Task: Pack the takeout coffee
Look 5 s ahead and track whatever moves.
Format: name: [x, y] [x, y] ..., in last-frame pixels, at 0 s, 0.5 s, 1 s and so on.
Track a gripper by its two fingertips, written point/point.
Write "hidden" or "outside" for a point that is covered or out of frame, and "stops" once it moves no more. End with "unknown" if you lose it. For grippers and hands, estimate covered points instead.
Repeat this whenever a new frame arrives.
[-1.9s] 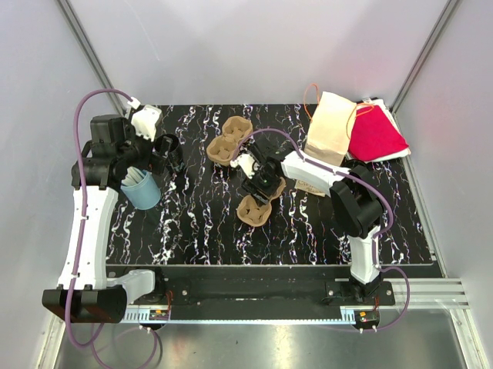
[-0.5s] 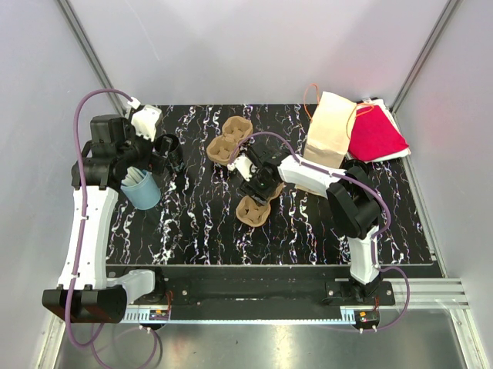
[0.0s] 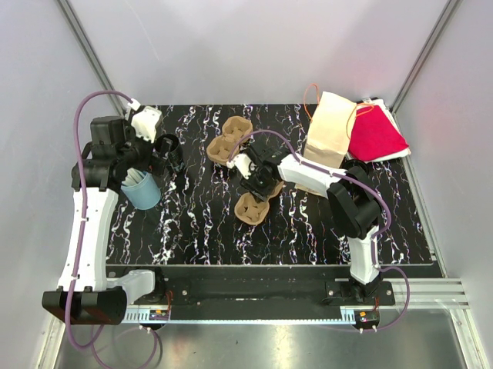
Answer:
brown pulp cup carrier: [259, 199] [257, 182] [263, 135] [312, 81] [355, 73] [385, 68] [395, 68] [393, 69] [390, 66] [386, 66] [371, 86]
paper bag with orange handles: [326, 143] [326, 143] [326, 143] [326, 143] [326, 143] [326, 143] [325, 143] [313, 147] [287, 159] [299, 181] [305, 198]
robot's left gripper: [139, 148]/[167, 160] [140, 148]/[167, 160] [140, 144]/[168, 157] [185, 114]/[208, 132] [251, 83]/[273, 99] [287, 88]/[307, 102] [302, 98]/[302, 98] [293, 103]/[293, 103] [287, 119]/[287, 119] [281, 129]/[282, 129] [277, 138]/[285, 146]
robot's right gripper: [259, 200]/[263, 194] [256, 181]/[260, 173] [263, 130]/[269, 120] [306, 89]/[315, 78] [350, 80]/[360, 70] [372, 77]/[385, 68] [385, 76]/[400, 67] [383, 77]/[397, 68] [379, 75]/[393, 66] [377, 71]/[391, 62] [363, 92]/[376, 83]

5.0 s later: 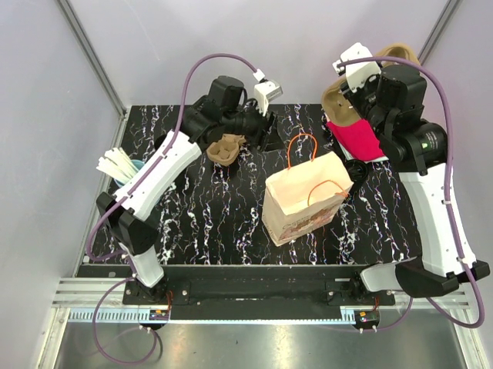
brown pulp cup carrier: [371, 85] [373, 89] [373, 91] [352, 94] [321, 100] [304, 83] [291, 103] [283, 130] [281, 143] [280, 149] [277, 145]
paper bag with orange handles: [305, 198] [305, 198] [304, 195] [291, 178] [279, 168] [277, 167] [277, 167] [277, 167] stops
robot's left gripper: [277, 138]/[285, 146] [291, 127]/[299, 140] [297, 133]/[297, 133] [277, 120]/[277, 120] [263, 122]/[273, 127] [244, 110]/[263, 119] [242, 113]/[258, 120] [243, 117]/[253, 122] stops
robot's right gripper: [363, 92]/[376, 83] [366, 97]/[379, 88] [365, 98]/[378, 89] [346, 99]/[358, 90] [318, 106]/[327, 96] [303, 90]/[312, 79] [293, 107]/[299, 96] [286, 136]/[290, 125] [283, 148]/[286, 137] [280, 155]/[283, 144] [278, 151]/[280, 139]

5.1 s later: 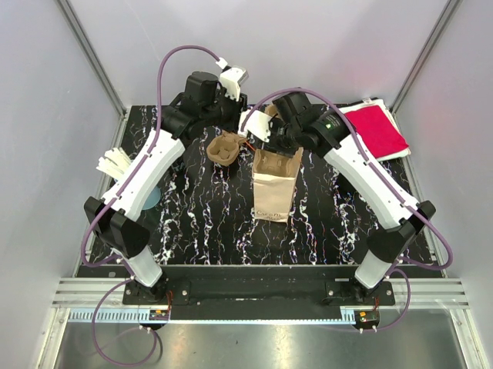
brown pulp cup carrier: [277, 143] [275, 142] [272, 135] [270, 144] [273, 144] [273, 148] [274, 152] [273, 157] [271, 161] [270, 163] [269, 165]
paper bag with orange handles: [275, 170] [275, 170] [276, 170] [272, 168] [275, 168] [275, 165] [275, 166] [273, 171] [269, 175] [266, 178] [264, 179]
robot's right gripper: [277, 148]/[280, 137] [277, 145]/[279, 133] [276, 140]/[278, 128] [275, 145]/[277, 133] [278, 145]/[280, 133] [282, 147]/[283, 135] [283, 148]/[285, 136] [277, 156]/[278, 145] [274, 165]/[276, 154] [272, 169]/[274, 159] [269, 173]/[272, 163]

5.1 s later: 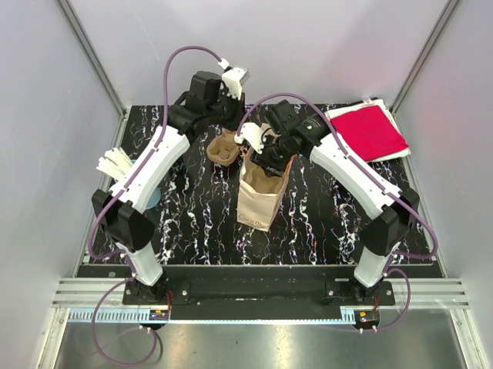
brown pulp cup carrier: [268, 165] [268, 165] [267, 163] [267, 162] [266, 164] [265, 170] [266, 183] stops
robot's left gripper: [249, 121]/[249, 121] [246, 122]/[246, 122] [242, 120]/[243, 120] [239, 121]/[240, 121] [239, 123]/[240, 124] [238, 123]/[241, 124] [240, 120]/[243, 121] [253, 124]/[256, 125] stops
robot's right gripper: [268, 174]/[271, 164] [269, 175]/[272, 166] [268, 173]/[271, 164] [268, 171]/[272, 163] [267, 174]/[271, 164] [266, 176]/[272, 163] [269, 172]/[275, 158] [255, 149]/[263, 131] [259, 145]/[268, 126] [279, 130]/[292, 104] [290, 147]/[299, 125]

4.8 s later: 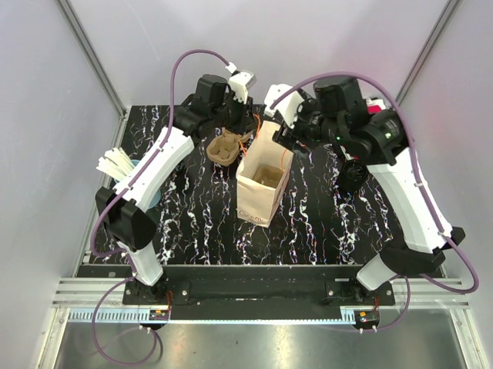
brown pulp cup carrier: [266, 183] [266, 183] [260, 164] [288, 182] [286, 182] [300, 185] [305, 174] [300, 148] [297, 132] [298, 138] [299, 138]
paper bag with orange handles: [264, 176] [264, 176] [263, 155] [289, 169] [285, 167] [297, 170] [303, 158] [301, 131] [299, 116] [299, 125] [301, 122]
robot's left gripper: [254, 124]/[257, 126] [254, 124]/[256, 125] [261, 109]/[261, 109] [274, 104]/[274, 105] [275, 125]/[276, 125] [276, 101]/[279, 104] [275, 87]/[283, 93] [243, 72]/[264, 84] [186, 86]/[209, 95] [175, 100]/[198, 108] [173, 99]/[201, 110]
robot's right gripper: [285, 142]/[297, 117] [297, 143]/[306, 123] [304, 125]/[304, 125] [315, 107]/[315, 107] [309, 135]/[309, 135] [313, 118]/[313, 118] [325, 102]/[325, 102] [320, 77]/[320, 77] [320, 40]/[320, 40] [313, 109]/[314, 107] [313, 85]/[338, 64]

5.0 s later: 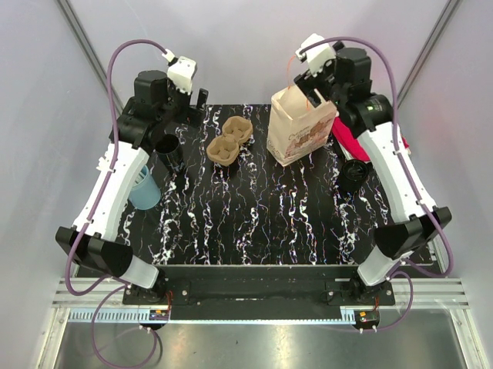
robot's left gripper: [173, 99]/[202, 110] [157, 108]/[185, 120] [157, 129]/[178, 141] [169, 144]/[181, 151] [174, 144]/[179, 147] [175, 145]/[179, 148] [176, 147]/[179, 149] [176, 147]/[178, 148] [177, 147]/[177, 148] [177, 145]/[177, 145] [175, 143]/[175, 143]
robot's right gripper: [312, 86]/[337, 66] [313, 110]/[337, 88] [302, 153]/[318, 130] [298, 166]/[312, 146] stops

